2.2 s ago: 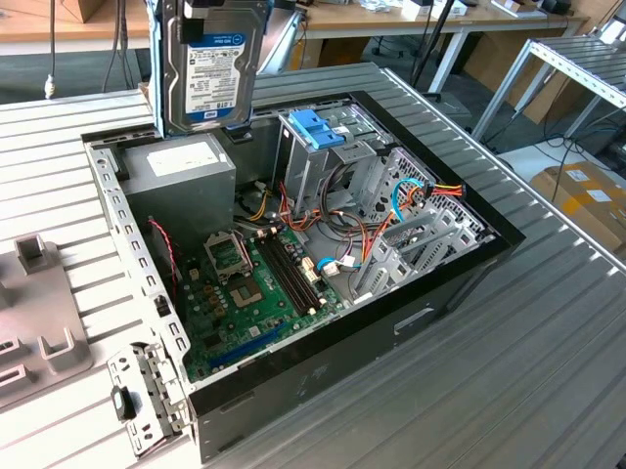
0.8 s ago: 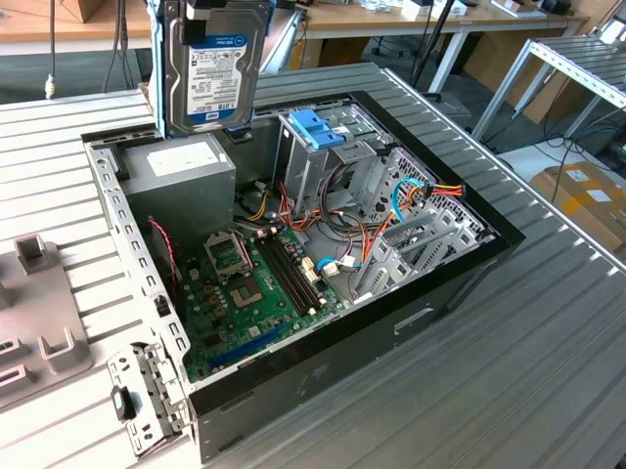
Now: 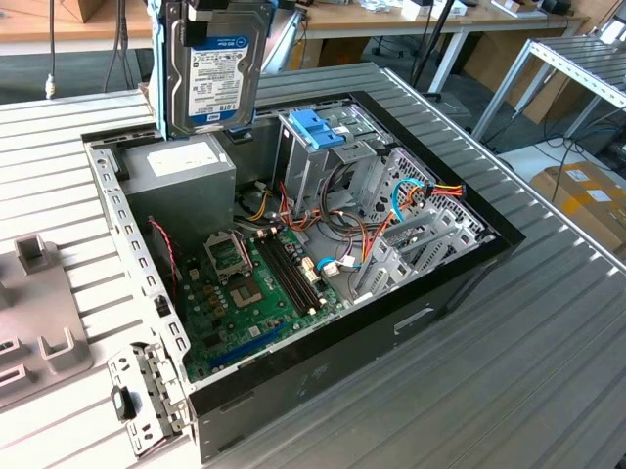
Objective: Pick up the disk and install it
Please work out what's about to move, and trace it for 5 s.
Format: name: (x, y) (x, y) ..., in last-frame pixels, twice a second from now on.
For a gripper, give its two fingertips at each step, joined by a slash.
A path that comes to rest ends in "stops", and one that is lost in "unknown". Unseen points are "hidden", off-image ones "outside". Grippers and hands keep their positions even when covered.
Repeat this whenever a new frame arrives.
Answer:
hard disk in blue caddy: (211, 66) (212, 68) (214, 69) (214, 70) (216, 72) (217, 73) (218, 75) (219, 76) (221, 78) stops
gripper: (181, 30)/(194, 46) (182, 30)/(194, 47) (183, 31)/(195, 48) (184, 32)/(196, 49) (185, 33)/(197, 50) (186, 34)/(199, 51) (187, 36)/(200, 53) (188, 37)/(201, 55) (189, 39)/(202, 56) stops

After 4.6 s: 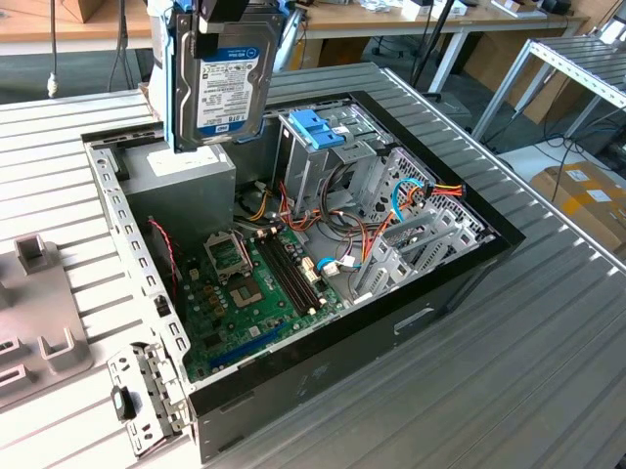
hard disk in blue caddy: (222, 80) (224, 82) (225, 83) (226, 84) (228, 86) (229, 87) (231, 89) (232, 91) (233, 92) (234, 94) (236, 97)
gripper: (191, 41)/(204, 58) (192, 42)/(205, 60) (193, 44)/(207, 62) (195, 45)/(208, 63) (196, 47)/(209, 65) (197, 48)/(211, 66) (198, 49)/(212, 68) (200, 52)/(214, 71) (201, 53)/(215, 72) (202, 55)/(216, 73) (205, 58)/(219, 77)

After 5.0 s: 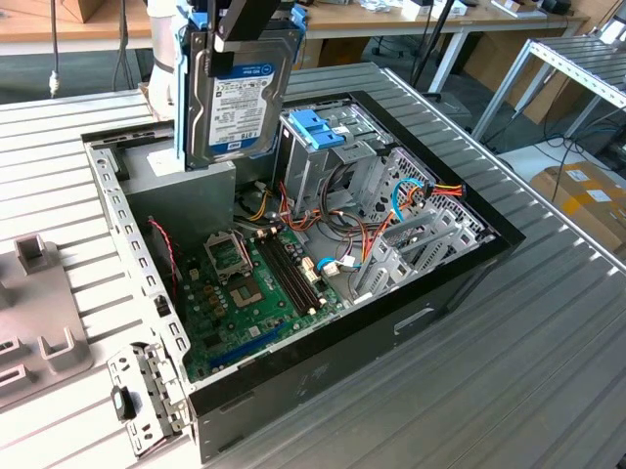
hard disk in blue caddy: (236, 97) (241, 101) (242, 104) (244, 106) (246, 108) (247, 109) (249, 111) (250, 113) (252, 115) (253, 117) (255, 119)
gripper: (205, 58)/(219, 77) (210, 64)/(224, 83) (211, 65)/(226, 85) (212, 67)/(227, 87) (214, 69)/(229, 89) (216, 72)/(231, 92) (218, 74)/(233, 95) (220, 77)/(235, 97) (221, 78)/(236, 99) stops

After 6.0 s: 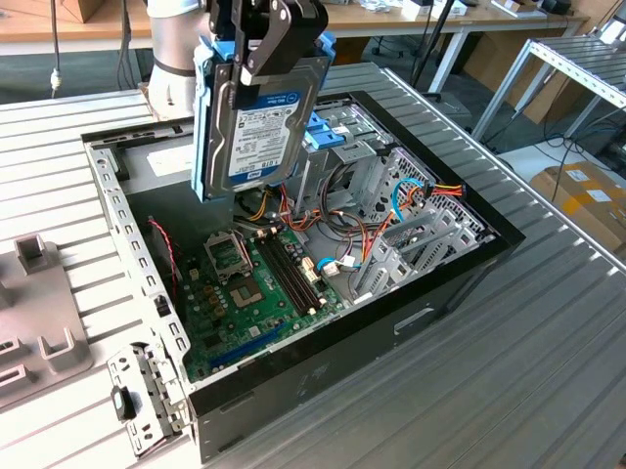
hard disk in blue caddy: (258, 123) (260, 125) (261, 127) (263, 129) (264, 131) (266, 133) (268, 135) (269, 137) (271, 139) (273, 141) (276, 144)
gripper: (228, 87)/(244, 108) (230, 89)/(246, 111) (231, 91)/(247, 113) (233, 93)/(249, 115) (234, 95)/(251, 117) (236, 97)/(252, 119) (237, 99)/(254, 121) (239, 101)/(256, 123) (241, 103)/(258, 126) (243, 105)/(260, 128) (245, 109)/(263, 132)

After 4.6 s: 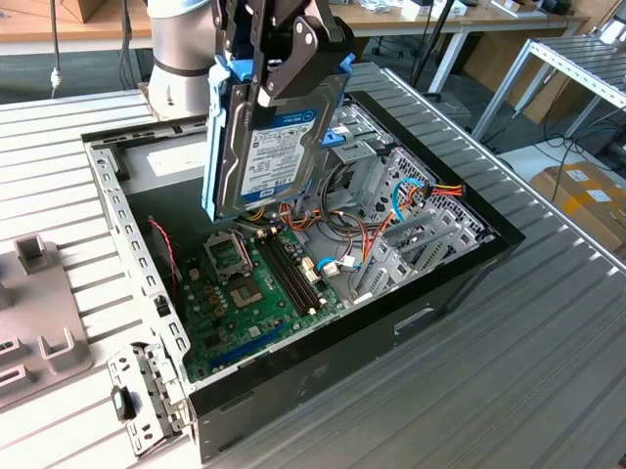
hard disk in blue caddy: (274, 142) (276, 145) (278, 147) (280, 149) (281, 152) (283, 153) (285, 156) (287, 159) (290, 162) (292, 164) (294, 167)
gripper: (243, 106)/(260, 129) (246, 109)/(263, 132) (247, 111)/(265, 134) (248, 113)/(266, 136) (250, 115)/(268, 139) (252, 117)/(270, 141) (253, 119)/(271, 143) (256, 122)/(274, 146) (259, 125)/(277, 150) (261, 128)/(280, 153) (263, 130)/(282, 155)

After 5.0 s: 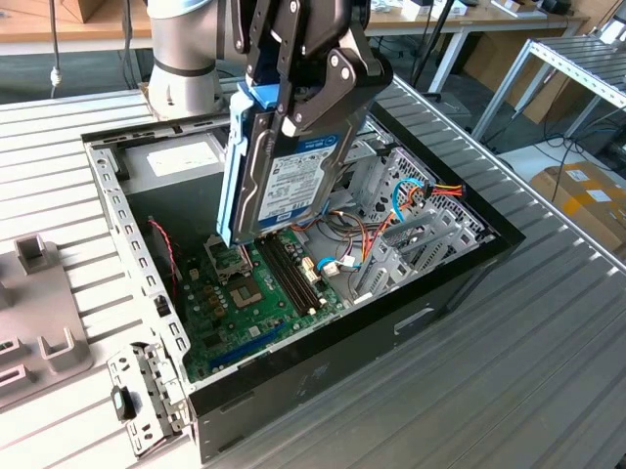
hard disk in blue caddy: (294, 167) (299, 168) (304, 169) (308, 171) (311, 173) (315, 176) (318, 178) (320, 180) (324, 182) (329, 185) (333, 188)
gripper: (263, 130)/(282, 155) (268, 132)/(286, 157) (273, 132)/(291, 157) (277, 134)/(296, 159) (280, 136)/(299, 161) (284, 138)/(303, 163) (287, 141)/(306, 166) (289, 142)/(309, 168) (292, 144)/(312, 170) (298, 147)/(318, 173) (306, 150)/(326, 176)

